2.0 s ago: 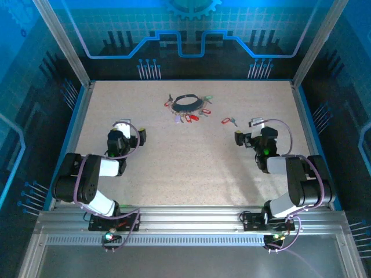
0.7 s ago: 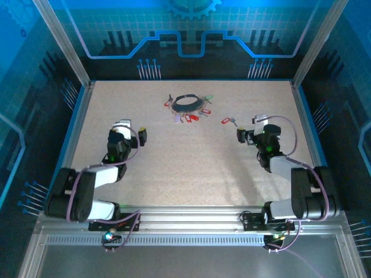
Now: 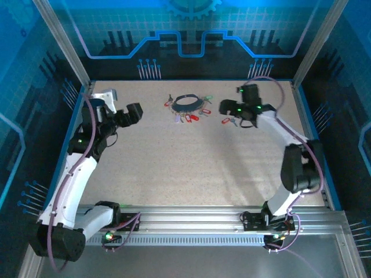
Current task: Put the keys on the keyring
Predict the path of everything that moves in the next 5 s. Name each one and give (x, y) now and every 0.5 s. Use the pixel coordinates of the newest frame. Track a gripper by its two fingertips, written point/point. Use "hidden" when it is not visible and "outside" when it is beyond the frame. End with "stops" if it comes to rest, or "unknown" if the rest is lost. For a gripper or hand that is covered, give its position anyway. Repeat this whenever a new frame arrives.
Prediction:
large metal key holder with tagged keys: (188, 106) (188, 106) (189, 108) (189, 110) (190, 110) (190, 110) (190, 110) (190, 110) (190, 113) (191, 126) (194, 131)
robot's left gripper: (118, 110)/(138, 106) (124, 128)/(143, 125) stops
robot's right gripper: (223, 108)/(240, 111) (182, 111)/(198, 109) (179, 121)/(197, 117) (191, 128)/(209, 123) (215, 147)/(235, 142) (183, 115)/(194, 115) (184, 127)/(188, 126) (178, 124)/(183, 123) (178, 129)/(183, 128) (198, 148)/(203, 147) (204, 139)/(211, 138)

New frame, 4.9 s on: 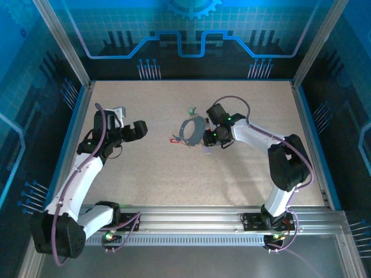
robot's right gripper: (207, 143)/(214, 142) (193, 140)/(199, 141) (194, 143)/(199, 145) (198, 146)/(201, 148) (196, 142)/(199, 144) (197, 143)/(200, 144) (199, 144)/(202, 146) (203, 143)/(206, 144) (206, 139)/(209, 140) (200, 142)/(204, 144) (200, 144)/(203, 145)

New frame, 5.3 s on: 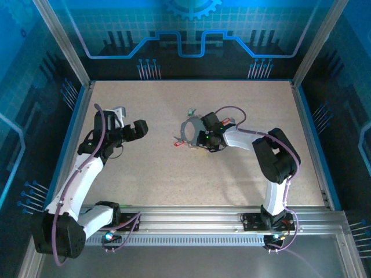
robot's left gripper: (127, 130)/(145, 125) (127, 130)/(145, 125) (127, 130)/(145, 125) (127, 131)/(145, 126) (127, 131)/(145, 126) (127, 131)/(145, 126) (127, 131)/(145, 126) (127, 131)/(145, 126) (127, 131)/(145, 126) (143, 127)/(159, 127) (162, 128)/(172, 140)
robot's right gripper: (199, 144)/(202, 145) (199, 144)/(202, 144) (199, 144)/(202, 145) (200, 144)/(203, 145) (200, 144)/(203, 145) (201, 143)/(203, 144) (201, 143)/(204, 144) (201, 144)/(204, 145) (202, 144)/(202, 144) (203, 142)/(204, 142) (199, 136)/(200, 136)

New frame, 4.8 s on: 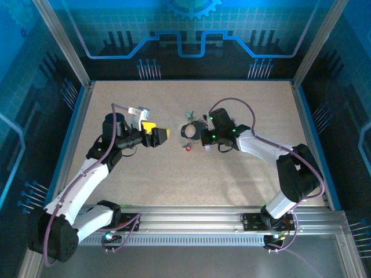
large metal key holder with tagged keys: (195, 131) (193, 139) (191, 147) (188, 154) (188, 155) (187, 156) (186, 156) (187, 162) (189, 167) stops
robot's left gripper: (156, 125)/(169, 130) (170, 133)/(176, 144) (178, 136)/(181, 147) (184, 141)/(186, 149) (191, 144)/(192, 151) (195, 149)/(195, 153) (195, 151)/(195, 151) (192, 153)/(192, 153) (188, 155)/(188, 155) stops
robot's right gripper: (203, 137)/(203, 136) (198, 139)/(198, 139) (196, 140)/(196, 140) (196, 147)/(196, 146) (197, 150)/(197, 150) (197, 149)/(197, 149) (197, 151)/(198, 146) (198, 158)/(199, 149) (193, 156)/(194, 152) (193, 160)/(194, 155) (196, 164)/(196, 157)

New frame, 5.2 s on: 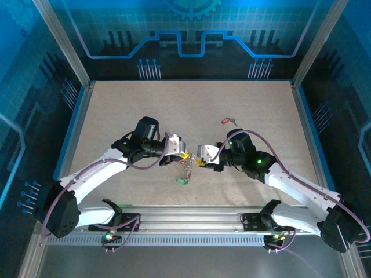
robot's right gripper: (197, 160)/(198, 153) (193, 157)/(193, 153) (190, 155)/(190, 155) (190, 156)/(190, 155) (189, 155)/(189, 155) (189, 158)/(189, 158) (192, 159)/(193, 154) (192, 163)/(192, 159) (190, 161)/(190, 161) stops

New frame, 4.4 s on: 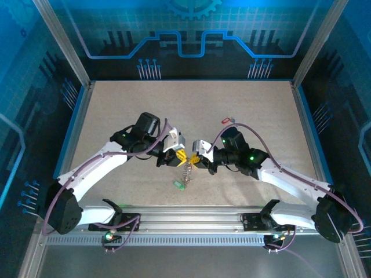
robot's left gripper: (186, 158)/(186, 161) (187, 156)/(187, 161) (186, 158)/(186, 165) (188, 158)/(188, 162) (188, 160)/(187, 162) (185, 161)/(185, 161) (181, 160)/(181, 160) (180, 162)/(180, 162) (180, 162)/(180, 163) (179, 159)/(179, 166) (182, 159)/(182, 162)

